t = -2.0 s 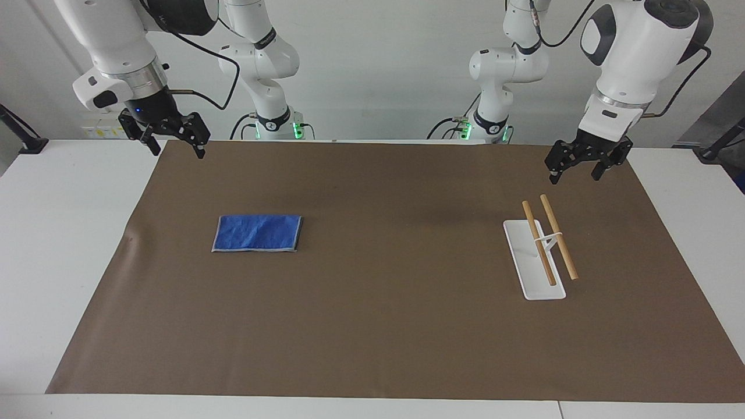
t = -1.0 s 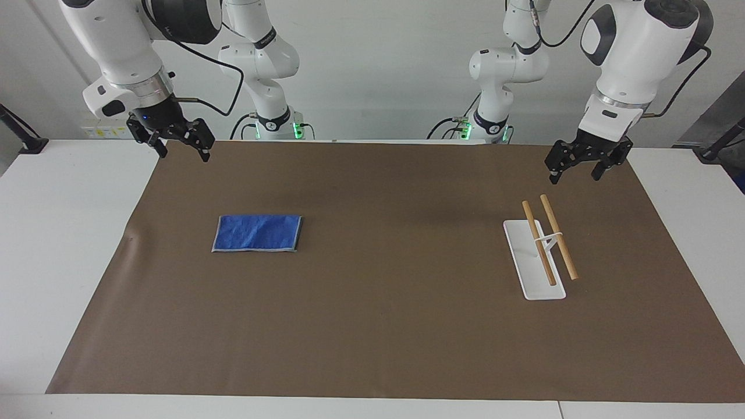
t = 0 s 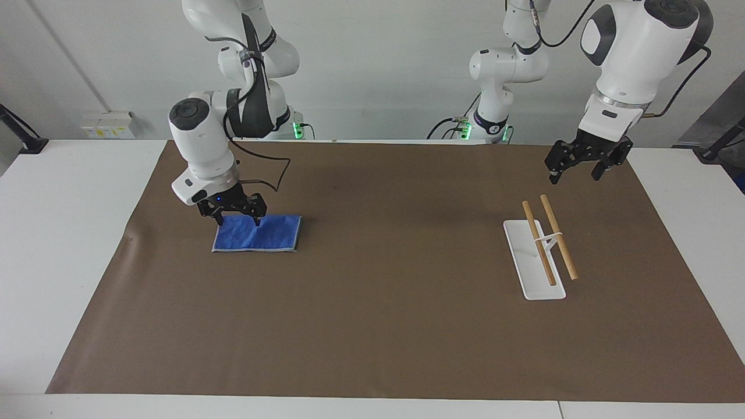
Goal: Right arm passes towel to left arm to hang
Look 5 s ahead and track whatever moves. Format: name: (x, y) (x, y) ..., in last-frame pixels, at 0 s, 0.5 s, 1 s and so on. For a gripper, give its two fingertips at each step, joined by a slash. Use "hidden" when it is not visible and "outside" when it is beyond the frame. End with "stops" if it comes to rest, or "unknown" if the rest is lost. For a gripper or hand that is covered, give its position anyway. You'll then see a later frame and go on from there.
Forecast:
blue towel: (257, 233) (257, 233) (257, 233) (262, 234) (273, 236) (298, 219) (335, 199) (377, 196) (405, 207) stops
robot's left gripper: (556, 181)/(595, 177) (556, 181)/(595, 177) (556, 181)/(595, 177) (556, 181)/(595, 177) (556, 181)/(595, 177) (556, 181)/(595, 177) (556, 181)/(595, 177) (542, 179)/(581, 176) (484, 184)/(507, 176) (457, 203)/(460, 192) (444, 215)/(441, 202)
robot's right gripper: (223, 223)/(257, 224) (235, 229)/(266, 229) (236, 231)/(265, 232) (256, 234)/(262, 235) (259, 227)/(261, 227) (290, 211)/(291, 211) (327, 191)/(329, 191) (366, 189)/(367, 190) (395, 201)/(395, 202) stops

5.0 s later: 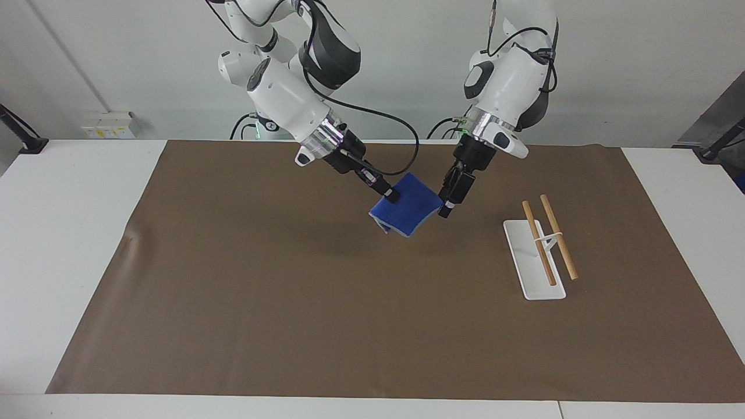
blue towel: (406, 205) (407, 205) (417, 213) (472, 238) (525, 251) (557, 254) (564, 254) (558, 255) (549, 260) stops
robot's left gripper: (443, 216)/(440, 203) (436, 218)/(434, 210) (440, 218)/(440, 218) (492, 235)/(492, 235) (567, 248)/(567, 248) (594, 248)/(594, 248) (615, 246)/(614, 246) (601, 245)/(600, 244) (611, 247)/(597, 237) (637, 247)/(609, 228) (634, 211)/(625, 187)
robot's right gripper: (396, 199)/(397, 200) (396, 199)/(397, 200) (396, 199)/(397, 199) (379, 194)/(387, 199) (307, 211)/(340, 215) (248, 202)/(284, 210) (209, 186)/(246, 194) (168, 163)/(207, 171) (167, 157)/(205, 165) stops

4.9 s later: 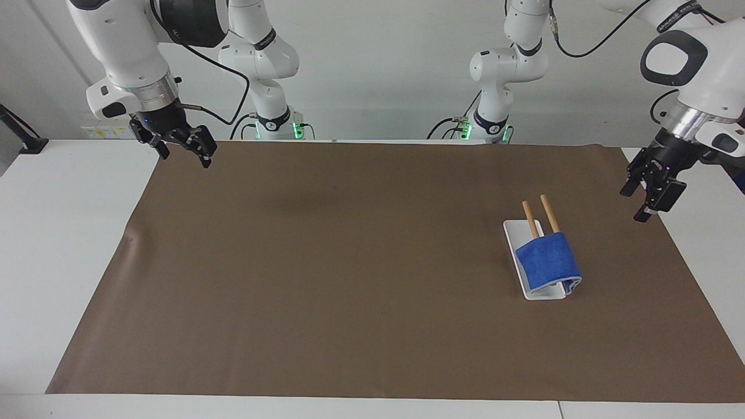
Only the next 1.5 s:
robot's left gripper: (642, 220)/(627, 197) (596, 179)/(616, 164) (597, 171)/(639, 165) (589, 159)/(631, 155)

